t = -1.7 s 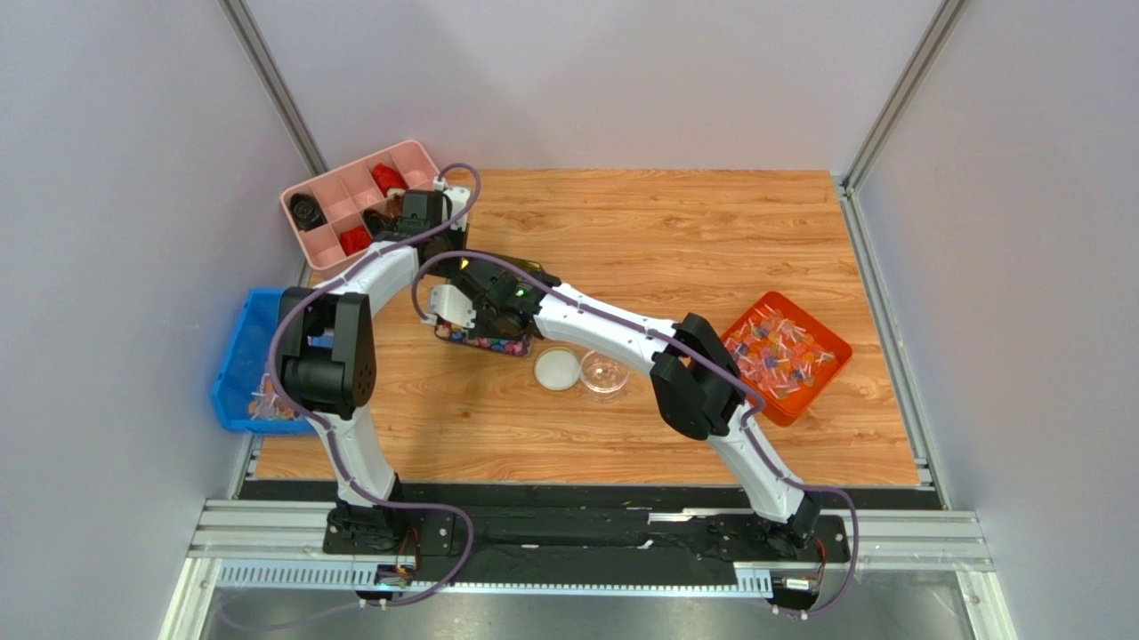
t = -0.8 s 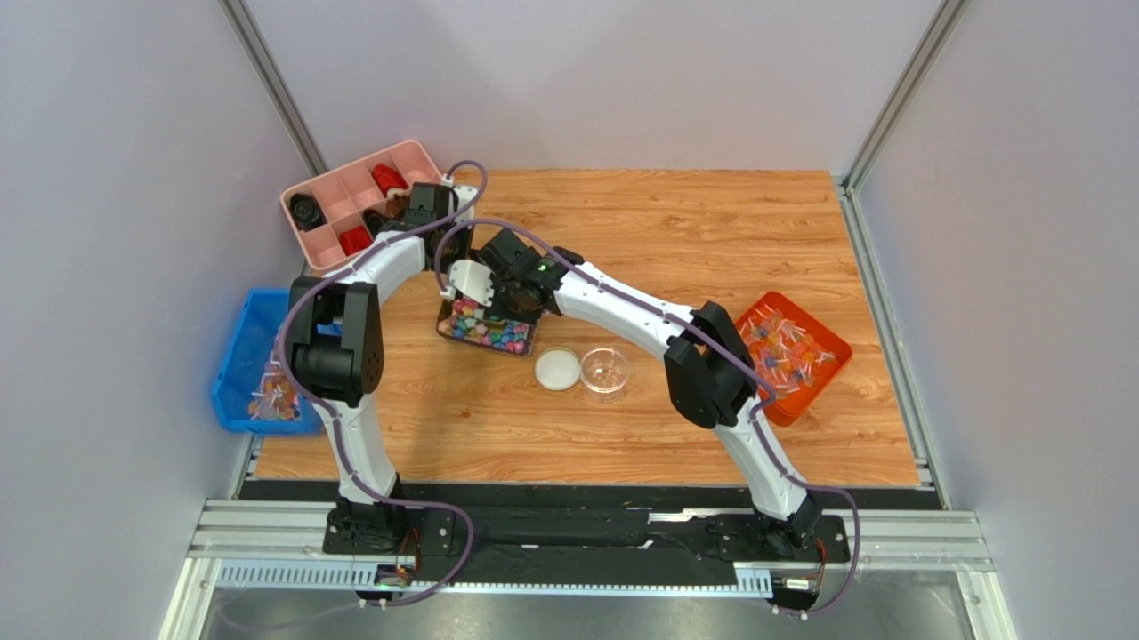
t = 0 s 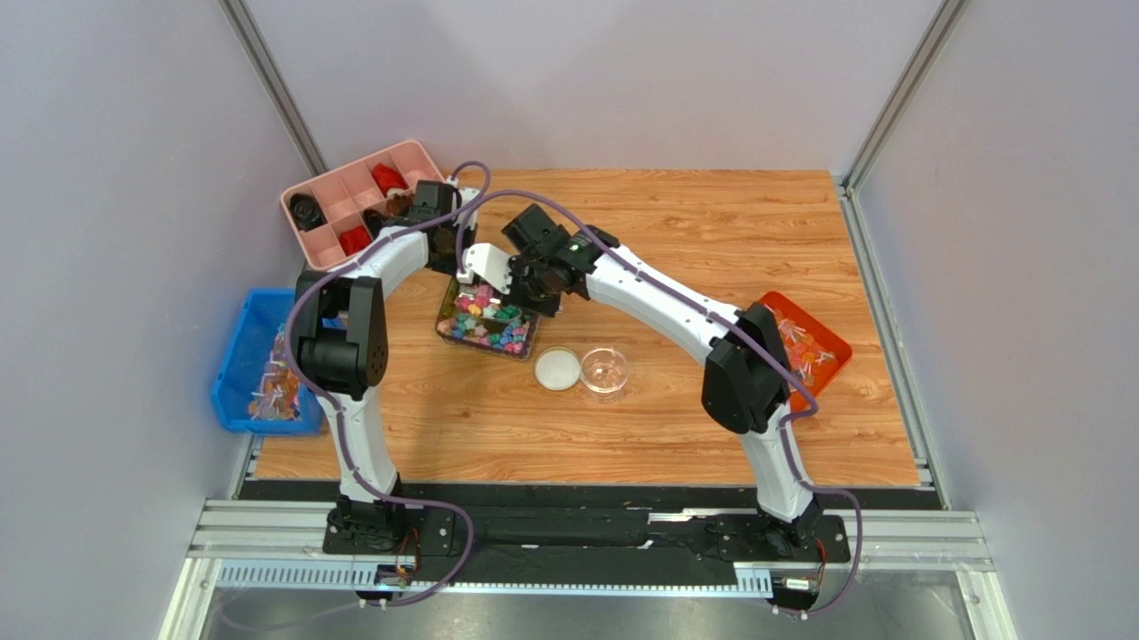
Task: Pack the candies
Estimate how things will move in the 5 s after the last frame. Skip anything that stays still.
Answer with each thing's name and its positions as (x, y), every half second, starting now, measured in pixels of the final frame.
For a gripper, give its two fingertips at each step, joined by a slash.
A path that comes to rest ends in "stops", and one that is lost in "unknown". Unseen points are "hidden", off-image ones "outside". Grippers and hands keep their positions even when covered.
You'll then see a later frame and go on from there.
clear plastic scoop: (507, 309) (565, 323) (615, 352) (627, 360) (618, 364) (614, 364) (594, 326) (541, 300) (518, 290) (503, 301) hidden
robot's right gripper: (531, 309)/(532, 308) (599, 320)/(600, 319) (658, 358)/(658, 357) (676, 359)/(676, 357) (676, 361)/(676, 359) (677, 356)/(677, 355) (665, 322)/(665, 320) (622, 284)/(623, 282) (599, 282)/(599, 280) (586, 282)/(586, 280) (555, 290)/(555, 289)

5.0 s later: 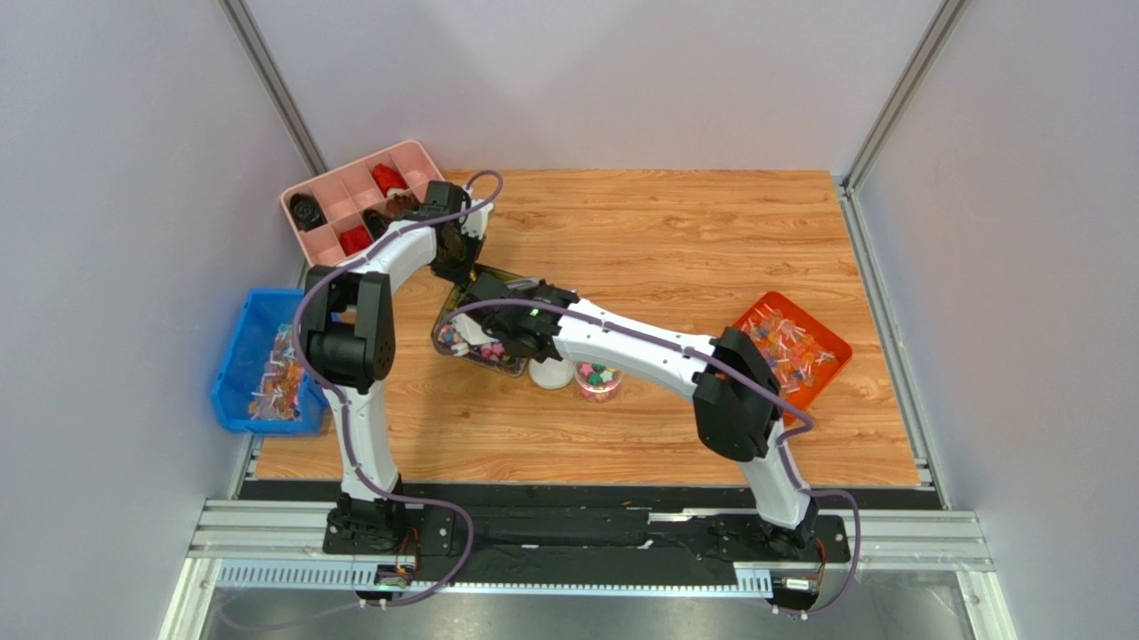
robot's right gripper: (554, 291)/(554, 290) (540, 282)/(540, 281) (534, 283)/(533, 282) (528, 307)/(528, 306) (523, 320)/(523, 319) (506, 330)/(505, 329) (511, 333)/(511, 332) stops

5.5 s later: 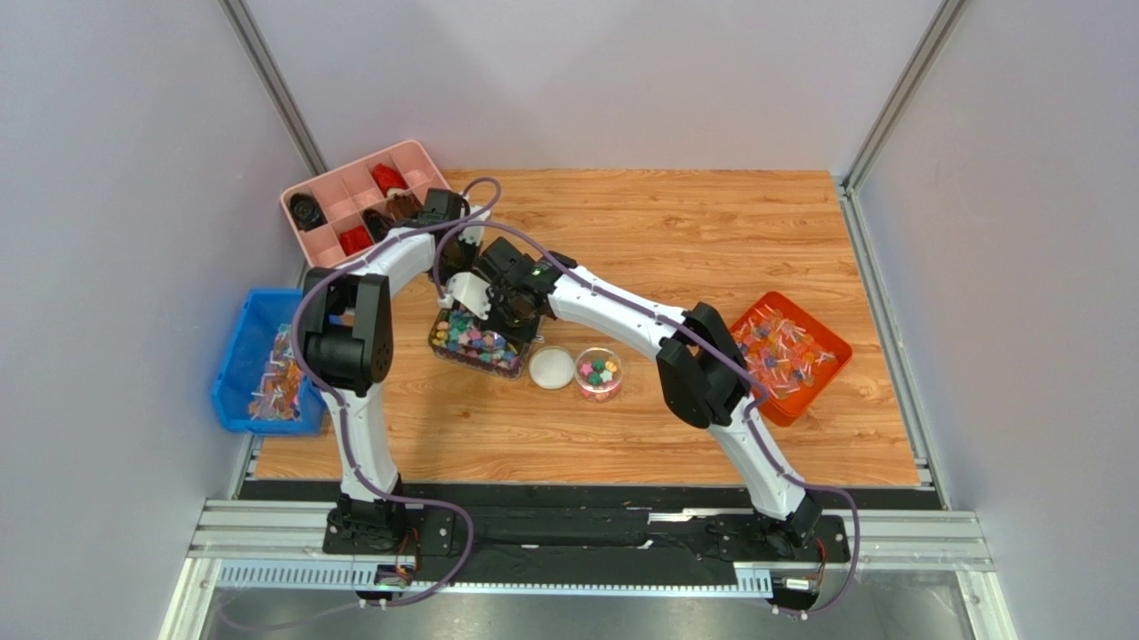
clear plastic scoop: (488, 332) (495, 327) (504, 322) (542, 308) (597, 341) (618, 361) (616, 367) (611, 365) (589, 342) (556, 312) (536, 306)
robot's right gripper: (515, 339)/(516, 338) (523, 331)/(524, 330) (532, 330)/(532, 329) (569, 311)/(570, 310) (633, 347)/(633, 346) (671, 359)/(672, 357) (673, 364)/(673, 363) (671, 356)/(671, 354) (659, 329)/(659, 327) (628, 295)/(628, 293) (614, 301)/(614, 300)

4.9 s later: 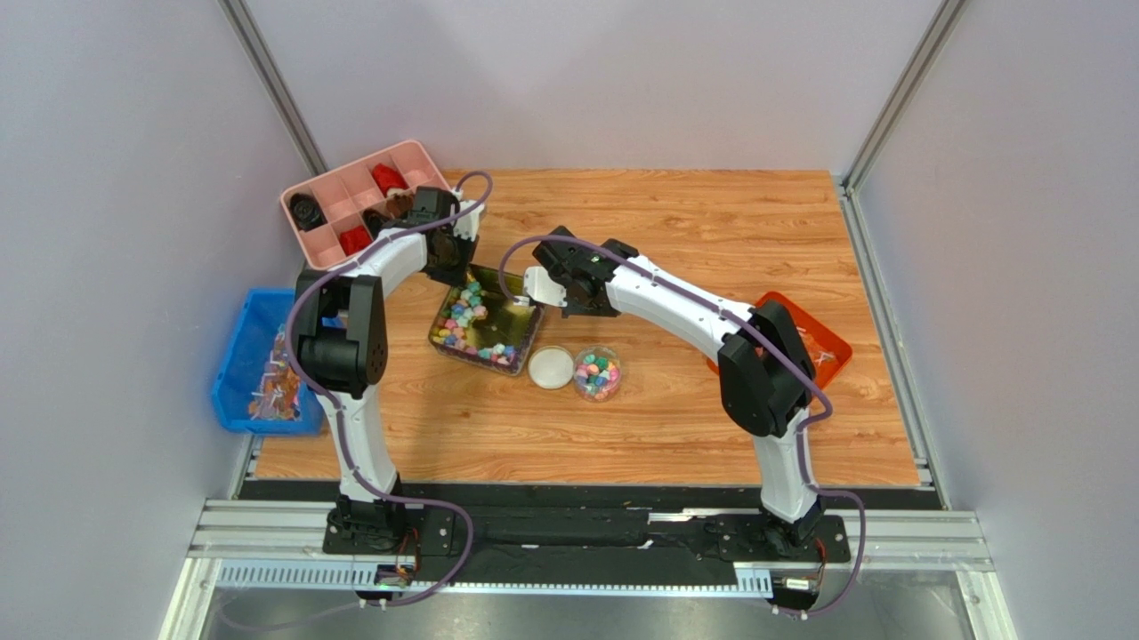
square gold candy tin: (488, 320) (488, 320) (486, 321) (484, 322) (487, 318) (483, 301) (482, 304) (473, 299) (472, 298) (493, 300) (500, 304)
clear plastic scoop: (539, 306) (527, 308) (521, 306) (518, 303) (527, 293) (545, 266) (553, 250) stops
robot's left gripper: (466, 285)/(466, 285) (468, 285)/(468, 285) (468, 286)/(468, 286) (467, 286)/(467, 286) (467, 283)/(467, 283) (451, 272)/(451, 272) (454, 262)/(454, 262) (433, 248)/(433, 248) (442, 256)/(442, 256) (471, 257)/(471, 257) (489, 288)/(489, 288)
robot's right gripper: (617, 298)/(617, 296) (604, 304)/(604, 303) (590, 307)/(590, 306) (584, 308)/(584, 306) (595, 289)/(595, 288) (610, 255)/(611, 254) (612, 240)/(613, 238) stops

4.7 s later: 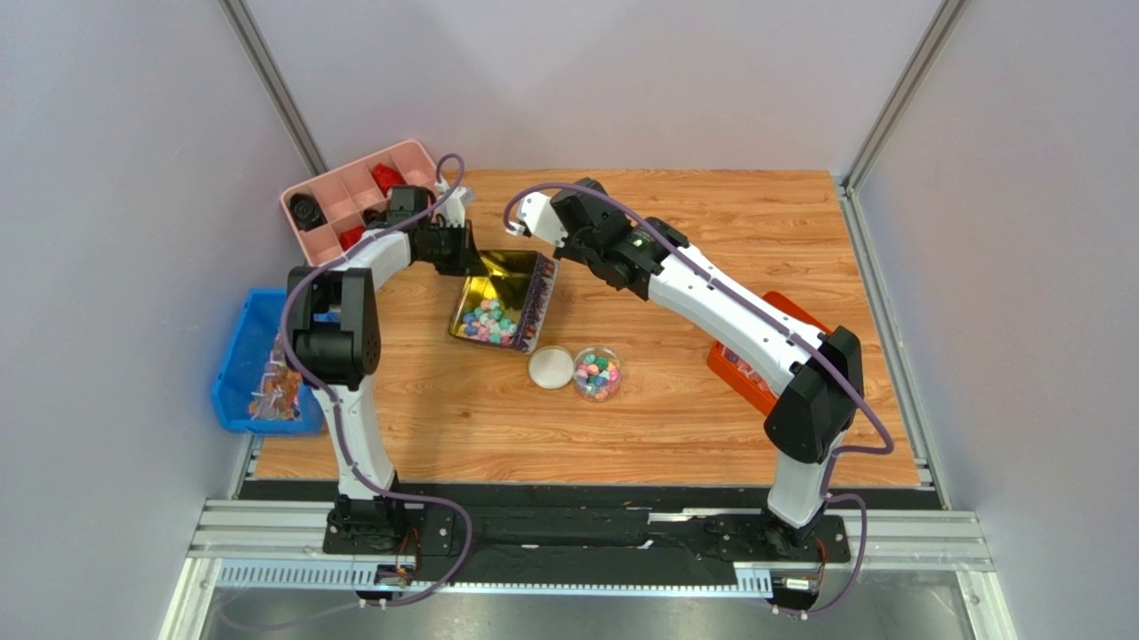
clear plastic scoop: (557, 247) (550, 254) (505, 304) hidden hidden hidden hidden hidden hidden hidden hidden
robot's left gripper: (487, 273)/(487, 273) (483, 287)/(483, 287) (465, 275)/(465, 275) (462, 277)/(462, 277) stops
robot's right gripper: (607, 236)/(607, 234) (598, 242)/(598, 240) (562, 284)/(562, 282) (550, 290)/(549, 289) (539, 296)/(538, 295) (534, 305)/(533, 303) (529, 315)/(529, 314) (524, 324)/(523, 323) (505, 332)/(505, 331) stops

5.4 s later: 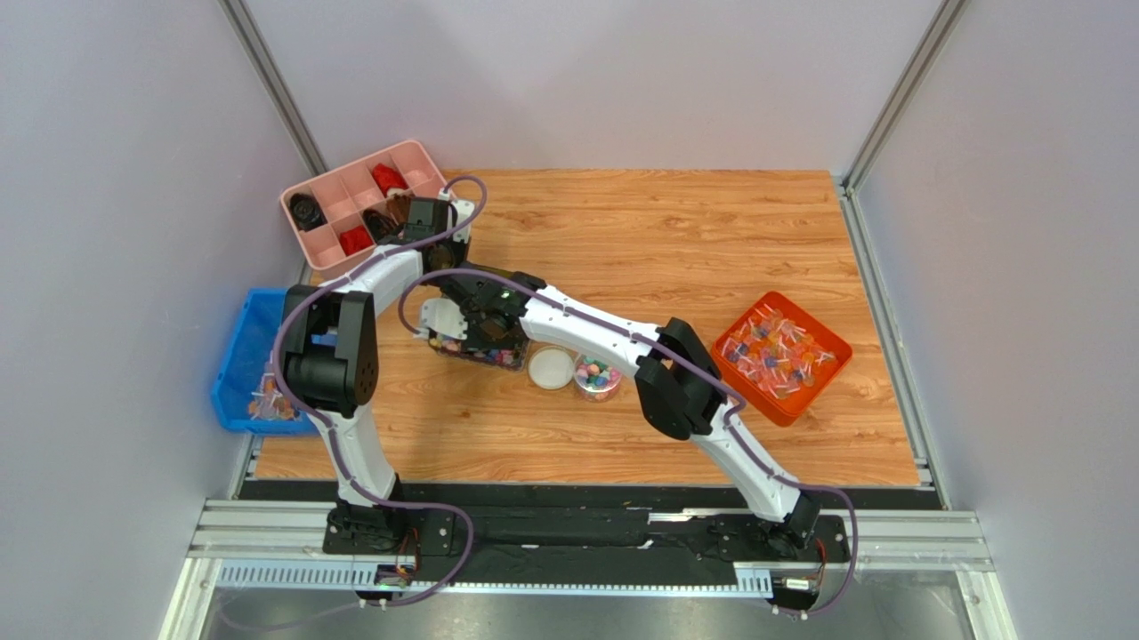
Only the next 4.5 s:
clear plastic scoop: (481, 332) (484, 331) (488, 329) (493, 322) (503, 314) (510, 310) (518, 304) (533, 284) (579, 299) (618, 337)
robot's right gripper: (505, 336)/(505, 335) (512, 338)/(512, 337) (515, 336)/(515, 335) (528, 323)/(528, 322) (540, 314)/(541, 313) (547, 313)/(548, 312) (554, 309)/(555, 308) (568, 294)/(568, 293) (613, 307)/(613, 306) (656, 342)/(656, 341)

